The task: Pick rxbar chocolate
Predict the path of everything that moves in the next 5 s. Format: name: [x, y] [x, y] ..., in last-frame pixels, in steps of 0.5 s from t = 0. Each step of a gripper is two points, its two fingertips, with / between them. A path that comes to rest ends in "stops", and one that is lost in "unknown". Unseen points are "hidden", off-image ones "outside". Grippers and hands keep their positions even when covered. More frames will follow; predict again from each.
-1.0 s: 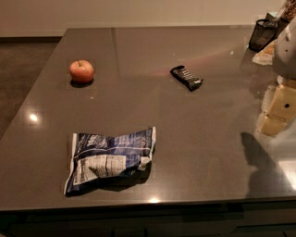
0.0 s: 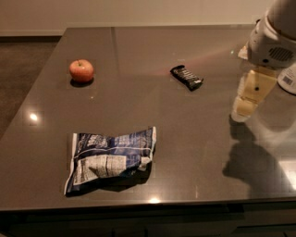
black chocolate RXBAR: [186, 78] [186, 78] [186, 78] [186, 78] [186, 78] [186, 78] [186, 78] [187, 76] [185, 73] [184, 65] [182, 57]
robot gripper: [236, 120]/[240, 96] [214, 103]/[217, 86] [200, 88]/[202, 79] [191, 87]/[195, 76] [184, 88]/[192, 75] [180, 88]/[192, 76] [182, 87]/[193, 77] [186, 82]/[191, 75] [185, 77]/[189, 70] [184, 69]/[187, 63] [182, 61]/[186, 55]

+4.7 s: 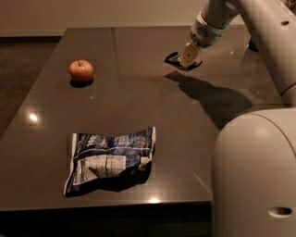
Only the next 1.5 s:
black chocolate RXBAR: [183, 62] [181, 54] [179, 46] [177, 40]
robot gripper: [183, 67]/[187, 61] [182, 59]/[186, 53] [181, 51]/[184, 45] [180, 45]/[184, 39]

